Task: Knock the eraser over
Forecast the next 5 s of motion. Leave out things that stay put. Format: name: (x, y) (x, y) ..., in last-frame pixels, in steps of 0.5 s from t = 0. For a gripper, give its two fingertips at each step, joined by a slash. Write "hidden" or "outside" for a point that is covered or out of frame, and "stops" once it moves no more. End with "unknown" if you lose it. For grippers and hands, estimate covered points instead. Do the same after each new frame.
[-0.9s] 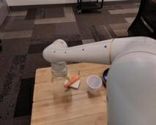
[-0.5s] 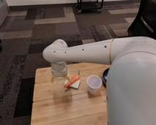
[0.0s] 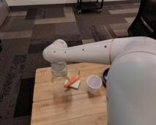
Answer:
robot's right gripper: (55, 81)/(70, 79) (55, 81)/(70, 79) (55, 81)/(70, 79) (55, 81)/(70, 79) (55, 81)/(70, 79) (57, 83)/(72, 81) (65, 86)/(80, 86) (76, 89)/(92, 92) (76, 89)/(92, 92) (77, 92)/(94, 95) (84, 96)/(101, 101)

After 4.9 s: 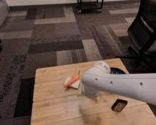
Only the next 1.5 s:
robot's right gripper: (81, 95)/(98, 99) (94, 99)/(111, 105) (102, 102)/(119, 109) (103, 99)/(120, 106)

